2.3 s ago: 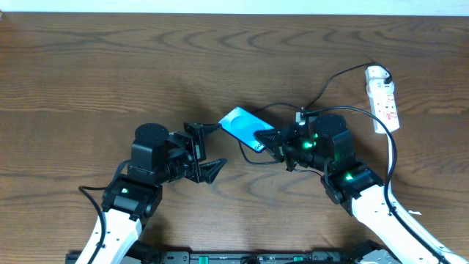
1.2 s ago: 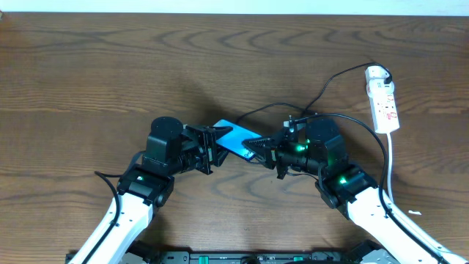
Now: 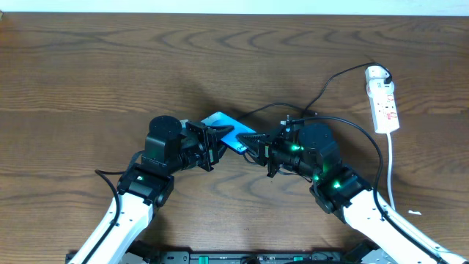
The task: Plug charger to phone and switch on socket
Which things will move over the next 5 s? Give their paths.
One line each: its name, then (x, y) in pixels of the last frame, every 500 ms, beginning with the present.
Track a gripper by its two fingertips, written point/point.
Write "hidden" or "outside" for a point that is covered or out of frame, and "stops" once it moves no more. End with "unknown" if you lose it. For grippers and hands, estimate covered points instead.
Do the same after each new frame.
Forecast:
robot's left gripper: (233, 133)/(233, 128) (233, 132)/(232, 128) (231, 131)/(231, 129) (224, 144)/(224, 142) (223, 143)/(223, 142) (228, 139)/(228, 138) (236, 137)/(236, 135) stops
robot's right gripper: (238, 138)/(238, 138) (235, 139)/(235, 139) (234, 136)/(235, 143) (231, 141)/(233, 153) (231, 143)/(235, 154) (261, 113)/(266, 128) (312, 99)/(314, 119) (317, 103)/(318, 122) (295, 103)/(292, 119) (299, 99)/(296, 110) (283, 97)/(283, 97)

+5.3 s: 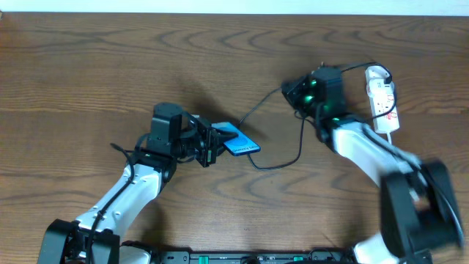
blue-screen Galaxy smartphone: (234, 139) (204, 99) (205, 99) (205, 99) (205, 100) (206, 100) stops
black charging cable: (303, 123) (319, 150) (323, 156) (326, 158) (330, 158) (331, 158) (331, 158) (331, 158) (331, 158) (334, 162) (326, 166)
robot's left gripper: (237, 136)/(237, 135) (210, 94)/(210, 93) (210, 94)/(210, 94) (211, 95)/(211, 94) (211, 95)/(211, 94) (211, 95)/(210, 94) (212, 97)/(212, 96) stops
robot's right gripper: (285, 84)/(285, 84) (274, 127)/(274, 127) (264, 149)/(264, 149) (275, 170)/(277, 169) (262, 167)/(289, 163) (266, 162)/(282, 166) (269, 160)/(284, 165) (270, 166)/(282, 169) (276, 165)/(276, 165) (283, 177)/(283, 177) (261, 174)/(261, 174)

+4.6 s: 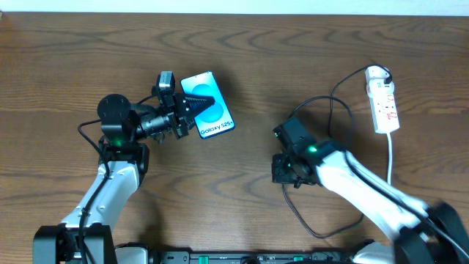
blue-screen Galaxy smartphone: (208, 105) (207, 102) (215, 103) (221, 100) (219, 97) (224, 99) stops
black charging cable: (335, 163) (324, 167) (317, 167) (316, 163) (316, 161) stops
robot's left gripper: (213, 101)/(213, 100) (213, 99)/(213, 98) (219, 99)/(219, 99) (227, 95)/(227, 95) (227, 93)/(227, 93) (230, 95)/(230, 94) stops
robot's right gripper: (281, 174)/(281, 174) (256, 179)/(256, 179) (240, 185)/(240, 185) (246, 174)/(246, 174) (248, 167)/(248, 167) (247, 165)/(247, 165) stops

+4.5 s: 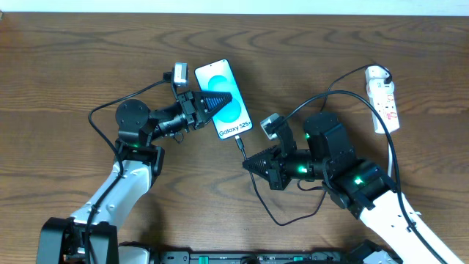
robot's right gripper: (244, 164)/(244, 164) (245, 162)/(245, 162) (242, 159)/(242, 159) (243, 155)/(243, 155) (241, 156)/(247, 151) (246, 163)/(257, 150) (234, 161)/(253, 145) (228, 161)/(250, 146) (234, 159)/(248, 151) (235, 147)/(235, 147) (227, 144)/(227, 144)

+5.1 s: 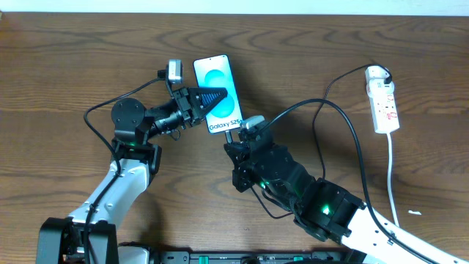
blue-screen Galaxy smartphone: (218, 94) (219, 96) (219, 96) (221, 98) (229, 102) (239, 105) (241, 111) (245, 122) (251, 131) (252, 132) (258, 134)
black charging cable: (315, 154) (314, 154) (311, 154) (311, 155) (312, 156) (313, 158) (316, 160) (318, 163) (320, 165) (321, 165) (326, 164)
robot's left gripper: (227, 92)/(227, 92) (228, 95)/(228, 94) (228, 94)/(228, 94) (231, 99)/(231, 98) (227, 90)/(227, 90) (246, 100)/(247, 100) (246, 113)/(247, 113) (247, 122)/(248, 122) (256, 132)/(256, 131) (262, 136)/(263, 136) (263, 134)/(263, 134)
robot's right gripper: (227, 145)/(227, 145) (223, 149)/(223, 149) (217, 151)/(222, 148) (211, 162)/(235, 151) (246, 167)/(280, 152) (274, 150)/(313, 144) (282, 147)/(324, 143) (281, 145)/(323, 142) (274, 143)/(315, 141) (271, 146)/(312, 143) (264, 150)/(304, 146)

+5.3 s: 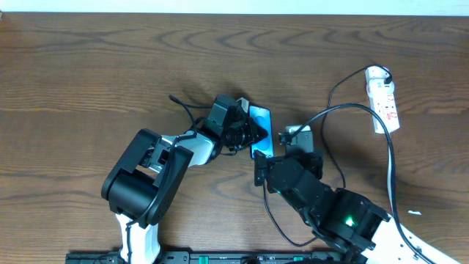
robot's left gripper: (264, 135)/(267, 134) (264, 138)/(271, 134) (261, 142)/(272, 137) (255, 147)/(269, 141) (250, 149)/(267, 142) (236, 150)/(259, 141) (199, 136)/(228, 127) (148, 110)/(183, 96) (122, 126)/(159, 109) stops
robot's right gripper: (256, 152)/(296, 147) (259, 140)/(299, 138) (277, 128)/(316, 133) (287, 126)/(324, 135) (304, 133)/(337, 151) (306, 137)/(338, 158) (313, 151)/(338, 165) (339, 154)/(339, 154) (360, 153)/(360, 153) (392, 130)/(392, 130) (406, 101)/(406, 101)

